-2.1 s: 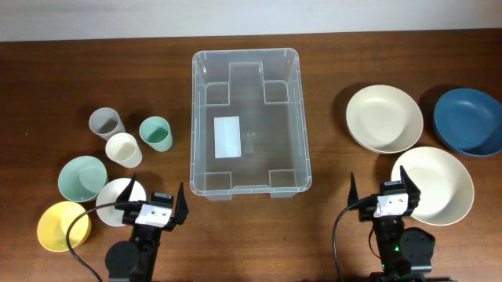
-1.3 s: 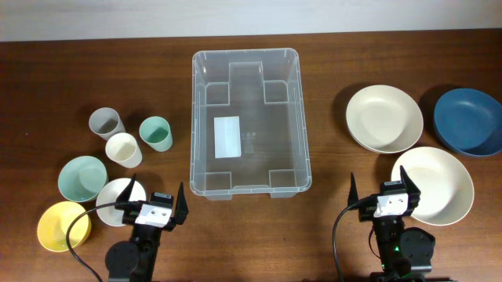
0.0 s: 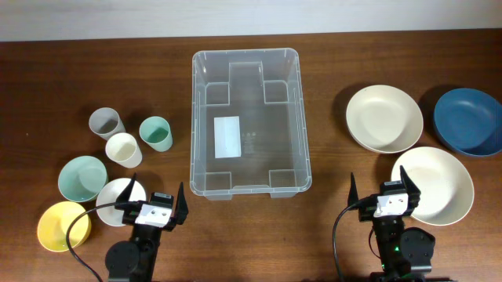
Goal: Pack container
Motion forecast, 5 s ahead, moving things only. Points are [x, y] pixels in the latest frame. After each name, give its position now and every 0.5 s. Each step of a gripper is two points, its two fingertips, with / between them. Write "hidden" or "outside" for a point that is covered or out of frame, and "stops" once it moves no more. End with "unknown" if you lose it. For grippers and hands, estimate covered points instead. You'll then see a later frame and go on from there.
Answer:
large cream bowl: [384, 119] [384, 119] [384, 119] [384, 119] [384, 119] [384, 119] [384, 119] [382, 118] [380, 110] [378, 101] [370, 91]
robot's left gripper: [138, 174]/[180, 183] [137, 175]/[180, 183] [123, 166]/[169, 169] [131, 149]/[175, 153] [136, 151]/[179, 155] stops
robot's right gripper: [353, 174]/[396, 168] [351, 174]/[391, 171] [353, 144]/[394, 143] [353, 129]/[395, 131] [429, 92]/[463, 111] [405, 107]/[431, 125] [394, 122]/[418, 140] [395, 124]/[408, 134] [400, 128]/[403, 130] [402, 129]/[402, 129] [406, 101]/[406, 101]

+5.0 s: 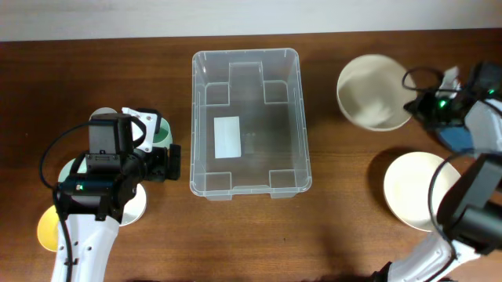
large cream bowl: [376, 92] [284, 67] [248, 89] [248, 112] stops
large cream bowl: [425, 191] [425, 191] [425, 191] [425, 191] [425, 191] [425, 191] [425, 191] [425, 191] [423, 186] [420, 181] [398, 161]
robot's right gripper: [404, 106]/[404, 106] [324, 57]/[324, 57] [281, 75]/[281, 75] [276, 83]/[282, 82] [288, 62]/[308, 59] [468, 110]/[488, 135] [461, 193]/[472, 219] [439, 206]/[449, 232] [429, 207]/[435, 227] [431, 215]/[432, 217] [414, 200]/[414, 200]

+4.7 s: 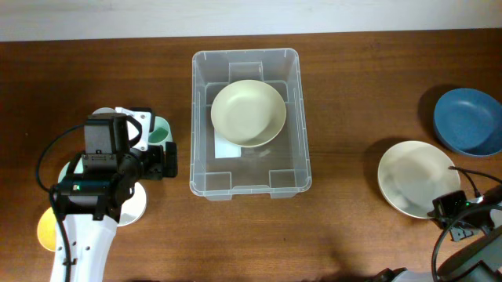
large cream bowl: [419, 179] [384, 149] [308, 108] [248, 80] [248, 101] [249, 113] stops
robot's right gripper: [430, 215]/[430, 215] [406, 173]/[406, 173] [371, 68]/[371, 68] [283, 74]/[283, 74] [275, 88]/[284, 87] [332, 48]/[352, 47] [428, 83]/[455, 89] [438, 112]/[462, 120] [428, 111]/[451, 119] [424, 121]/[439, 126] [431, 124]/[431, 124]

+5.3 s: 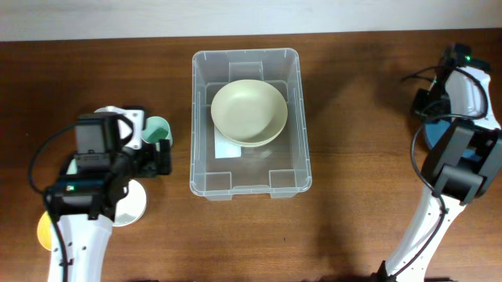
large blue bowl: [460, 131] [455, 128] [453, 128] [453, 128] [453, 128] [453, 133] [453, 141] [439, 100] [337, 64] [266, 86] [250, 106]
robot's left gripper: [125, 148]/[168, 148] [91, 156]/[136, 147] stops
robot's right gripper: [423, 120]/[423, 120] [375, 44]/[375, 44] [398, 67]/[423, 69] [397, 108]/[433, 119] [404, 126]/[424, 133] [412, 132]/[421, 135] [417, 133]/[417, 133] [402, 103]/[402, 103] [295, 82]/[295, 82] [244, 124]/[244, 124] [244, 136]/[247, 122]

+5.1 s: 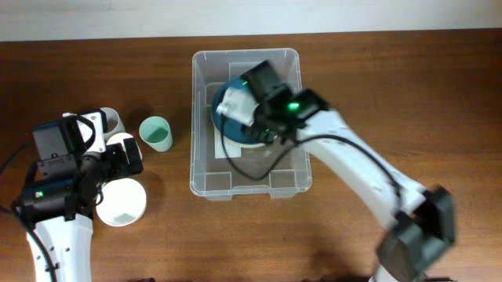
mint green cup: [156, 134] [156, 134] [156, 134] [156, 134] [156, 134] [154, 132] [152, 129] hidden [273, 157] [280, 163] [268, 168]
robot's left gripper: [93, 159]/[137, 149] [93, 160]/[137, 150] [116, 123]/[156, 119] [155, 125]/[188, 124] [163, 137]/[181, 136] [169, 138]/[169, 138] [174, 102]/[174, 102] [260, 126]/[261, 126] [283, 157]/[283, 157] [290, 168]/[299, 168] [257, 149]/[278, 149]
robot's right gripper: [250, 124]/[255, 110] [366, 82]/[409, 83] [389, 89]/[431, 101] stops

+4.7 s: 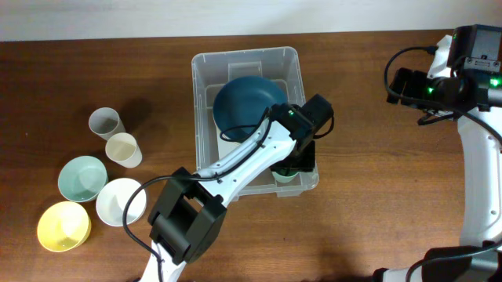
mint green cup: [285, 167] [256, 169] [250, 172] [249, 172] [249, 172] [267, 161] [264, 158] [275, 171] hidden hidden hidden
robot's left gripper: [283, 168]/[304, 168] [218, 122]/[241, 118] [201, 119]/[224, 111] [233, 166]/[256, 162] [239, 183]/[261, 178] [259, 161]/[265, 160] [271, 159]/[271, 159] [284, 175]/[284, 175] [278, 165]/[278, 165] [284, 166]/[284, 166] [290, 167]/[291, 168]

